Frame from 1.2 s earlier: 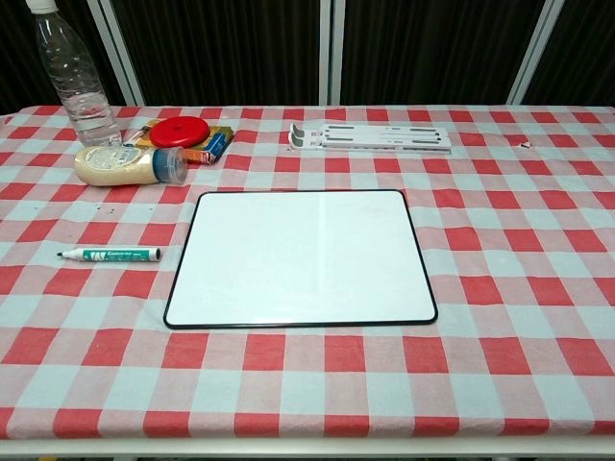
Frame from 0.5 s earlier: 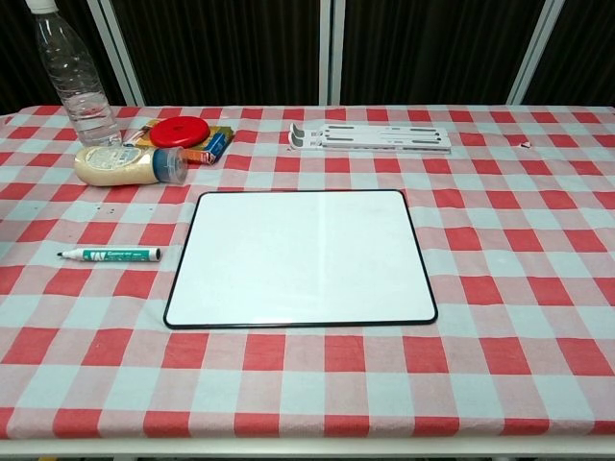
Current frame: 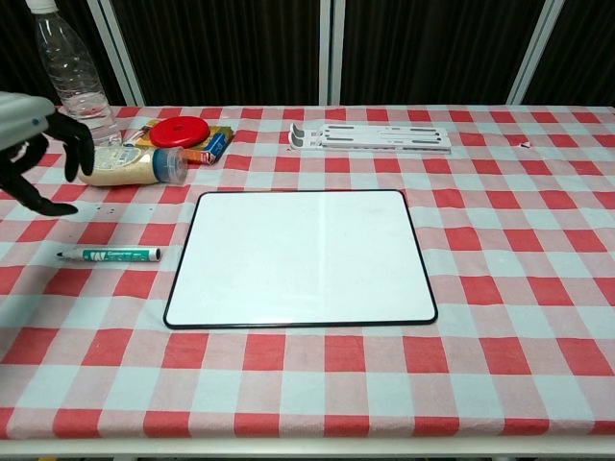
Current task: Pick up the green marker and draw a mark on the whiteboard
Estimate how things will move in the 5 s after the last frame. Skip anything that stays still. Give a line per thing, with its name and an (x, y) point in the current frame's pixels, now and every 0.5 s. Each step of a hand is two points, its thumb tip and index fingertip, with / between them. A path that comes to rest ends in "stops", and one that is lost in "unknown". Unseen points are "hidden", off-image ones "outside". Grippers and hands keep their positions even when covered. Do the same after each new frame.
green marker: (110, 255) (110, 255) (110, 255) (109, 255) (114, 250) (178, 221) (257, 203) (269, 210) (288, 220) (342, 222) (333, 193)
five-fingered robot hand: (75, 209)/(87, 173) (119, 258)/(130, 230) (119, 262)/(131, 235) (121, 263)/(130, 242) (129, 258)/(135, 240) (192, 226)/(196, 207) (267, 207)/(272, 187) (277, 214)/(283, 196) (296, 223)/(301, 205) (352, 225)/(356, 205) (343, 195)/(346, 177)

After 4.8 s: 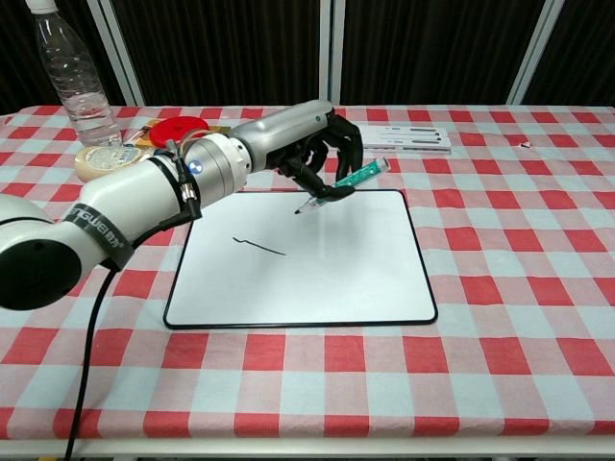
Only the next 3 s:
green marker: (342, 187) (318, 203) (313, 219) (263, 232) (199, 184) (128, 189) (116, 211)
five-fingered robot hand: (353, 189)/(356, 170) (330, 204)/(332, 186) (326, 222)/(329, 205) (275, 231)/(276, 214) (210, 185)/(212, 167) (132, 190)/(149, 144) (113, 206)/(144, 114)

